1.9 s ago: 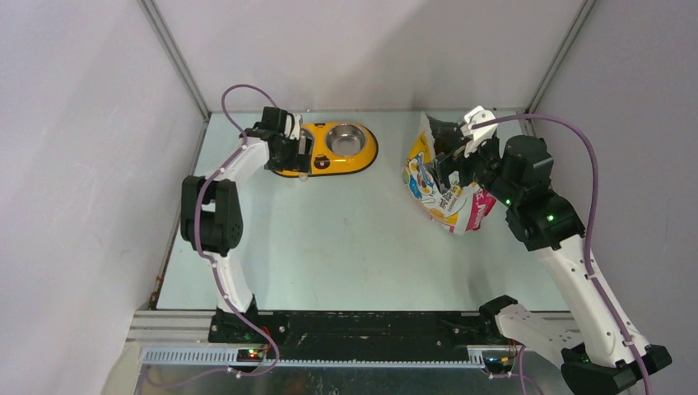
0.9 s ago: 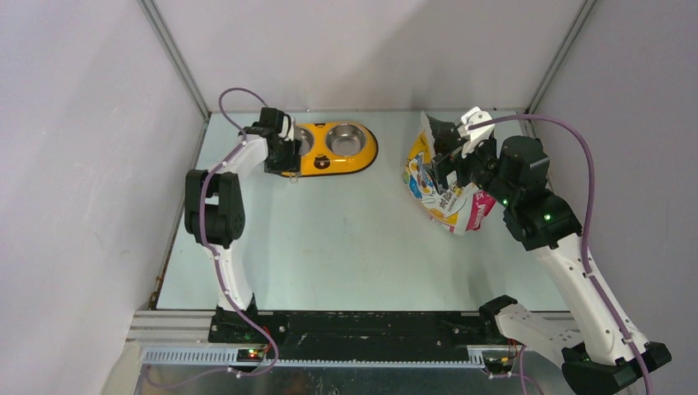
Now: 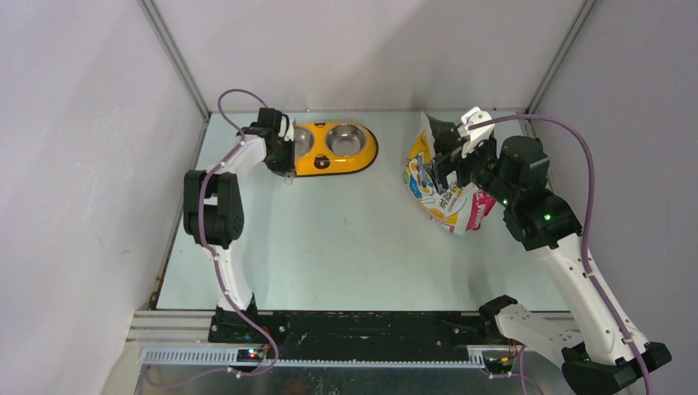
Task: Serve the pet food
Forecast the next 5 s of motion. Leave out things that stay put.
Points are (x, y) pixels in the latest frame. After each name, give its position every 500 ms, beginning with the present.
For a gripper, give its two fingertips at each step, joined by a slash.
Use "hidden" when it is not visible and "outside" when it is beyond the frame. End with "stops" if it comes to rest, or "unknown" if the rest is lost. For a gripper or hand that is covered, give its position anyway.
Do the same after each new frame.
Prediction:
clear plastic scoop: (290, 159) (297, 146) (308, 152) (317, 183) (324, 197) (328, 197) (331, 196) (354, 178) (376, 158) (385, 150) (386, 146)
robot's left gripper: (291, 174)/(294, 174) (286, 161)/(289, 161) (284, 189)/(286, 191) (296, 221)/(297, 224) (297, 221)/(298, 224) (298, 221)/(299, 224) (295, 218)/(302, 229) (274, 177)/(297, 205) (311, 173)/(323, 198) (270, 146)/(299, 157) (301, 164)/(319, 177)
robot's right gripper: (424, 164)/(455, 141) (424, 164)/(455, 140) (398, 159)/(423, 132) (346, 177)/(361, 154) (340, 189)/(353, 171) (343, 192)/(351, 183) (345, 189)/(346, 188) (375, 165)/(375, 165) (408, 149)/(409, 148) (413, 143)/(413, 142) (412, 143)/(413, 143)

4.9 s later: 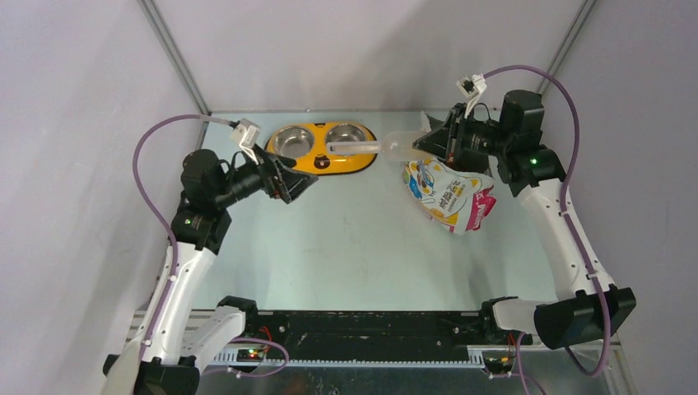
clear plastic scoop: (388, 145) (373, 157) (364, 166) (357, 166) (351, 167) (350, 168) (350, 168) (345, 164) (325, 160) (308, 160) (304, 166)
robot's left gripper: (297, 161)/(316, 175) (315, 171)/(324, 184) (317, 168)/(324, 181) (319, 172)/(325, 181) (321, 173)/(326, 181) (322, 175)/(326, 180) (324, 178)/(325, 179) (319, 177)/(321, 178) (305, 169)/(308, 171) (282, 175)/(288, 177) (280, 191)/(285, 194)
robot's right gripper: (413, 143)/(414, 143) (394, 154)/(395, 153) (378, 163)/(378, 163) (372, 162)/(372, 162) (365, 163)/(365, 163) (365, 163)/(365, 162) (366, 162)/(366, 161) (371, 164)/(382, 149) (399, 155)/(412, 136) (427, 135)/(456, 115) (455, 123)/(490, 111)

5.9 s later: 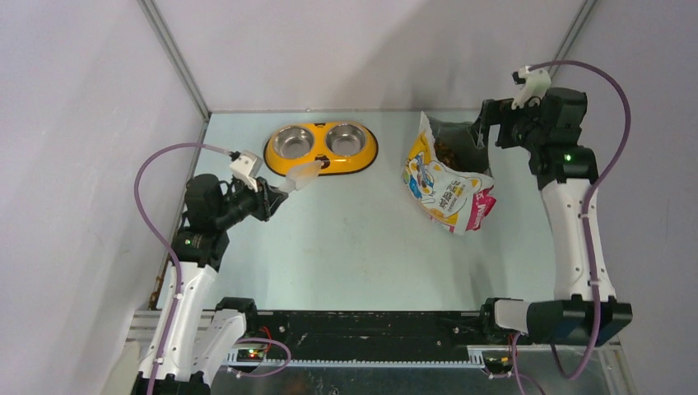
robot's right gripper: (470, 128)/(504, 122) (468, 131)/(496, 128) (456, 139)/(483, 137) (476, 130)/(499, 130) (487, 126)/(508, 133) (486, 125)/(505, 133) (472, 133)/(489, 139) (469, 133)/(484, 137) (463, 136)/(477, 139) (469, 135)/(480, 140) (483, 132)/(492, 139)

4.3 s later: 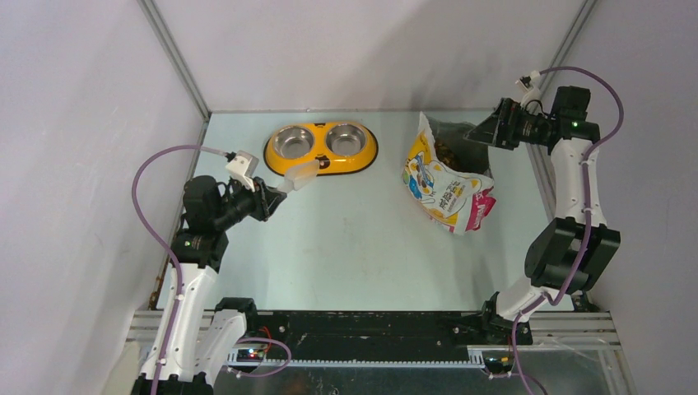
robot's right gripper: (464, 136)/(477, 139) (478, 134)/(487, 140) (487, 131)/(496, 138) (490, 131)/(499, 139) (487, 133)/(496, 141) (485, 134)/(492, 142) (483, 134)/(489, 143) (476, 135)/(484, 143) (470, 138)/(477, 145) (466, 142)/(471, 144) (465, 146)/(465, 146)

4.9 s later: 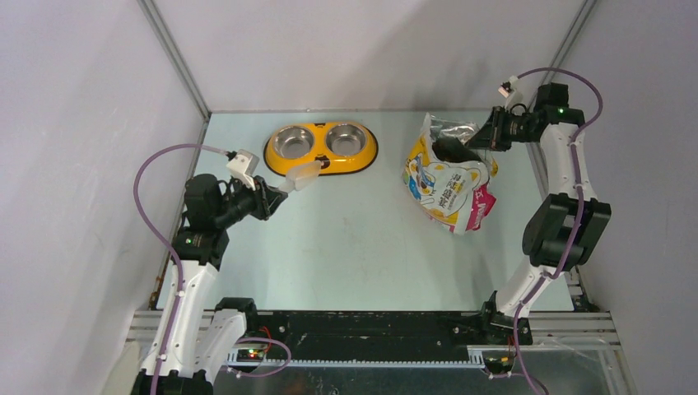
clear plastic scoop: (298, 177) (298, 177) (295, 177) (305, 159) (321, 158) (334, 173) (347, 188) (348, 187) (348, 195) (353, 194) (359, 193)
printed pet food bag: (450, 176) (443, 180) (435, 184) (427, 192) (418, 197) (412, 199) (405, 201) stops
robot's left gripper: (281, 191)/(286, 193) (281, 190)/(286, 193) (279, 190)/(284, 192) (288, 173)/(293, 175) (309, 165)/(314, 169) (318, 170)/(322, 174) (322, 191)/(325, 194) (322, 189)/(326, 189) (323, 202)/(328, 200) (339, 205)/(343, 204) (350, 205)/(353, 203)
robot's right gripper: (465, 146)/(465, 146) (463, 147)/(463, 147) (440, 155)/(440, 155) (420, 155)/(420, 155) (414, 152)/(414, 152) (402, 159)/(402, 159) (385, 167)/(385, 167) (382, 167)/(382, 167) (372, 175)/(372, 175) (371, 178)/(371, 178) (385, 171)/(385, 171)

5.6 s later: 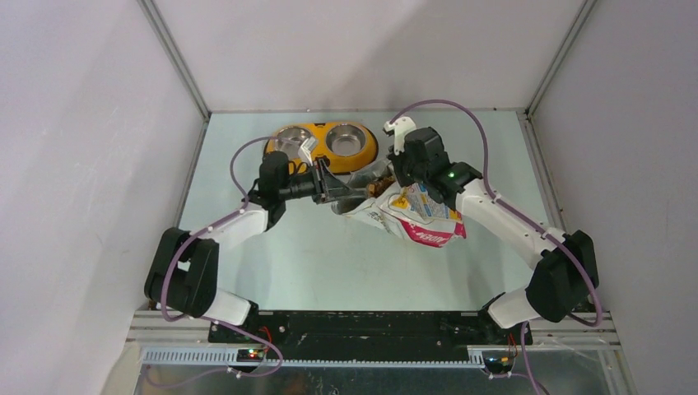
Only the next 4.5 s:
clear plastic scoop: (365, 191) (363, 191) (361, 191) (360, 191) (356, 193) (354, 194) (356, 190) (352, 185) (344, 176) (329, 164)
robot's left gripper: (355, 194)/(357, 192) (346, 191)/(347, 189) (341, 189)/(341, 187) (335, 192)/(335, 190) (334, 194)/(334, 192) (335, 196)/(335, 194) (333, 192)/(332, 190) (324, 186)/(323, 184) (318, 181)/(317, 179) (302, 172)/(301, 169)
robot's right gripper: (396, 169)/(396, 169) (398, 169)/(398, 169) (398, 170)/(398, 170) (388, 176)/(388, 176) (375, 183)/(375, 183) (364, 190)/(364, 190) (390, 175)/(390, 175) (390, 175)/(390, 175) (395, 173)/(395, 173) (396, 173)/(396, 173)

